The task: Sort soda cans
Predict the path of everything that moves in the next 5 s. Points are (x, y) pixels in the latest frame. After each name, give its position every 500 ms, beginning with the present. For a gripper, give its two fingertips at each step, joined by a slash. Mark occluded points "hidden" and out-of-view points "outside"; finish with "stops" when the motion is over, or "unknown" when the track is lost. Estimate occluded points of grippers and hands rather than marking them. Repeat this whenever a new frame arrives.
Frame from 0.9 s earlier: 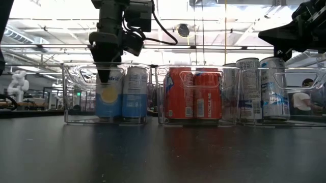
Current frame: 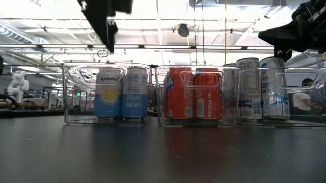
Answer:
robot's left gripper: (112, 54)/(106, 47) (98, 50)/(93, 42) (94, 68)/(81, 59) (89, 50)/(72, 35) (83, 39)/(59, 20) (84, 47)/(61, 30) stops

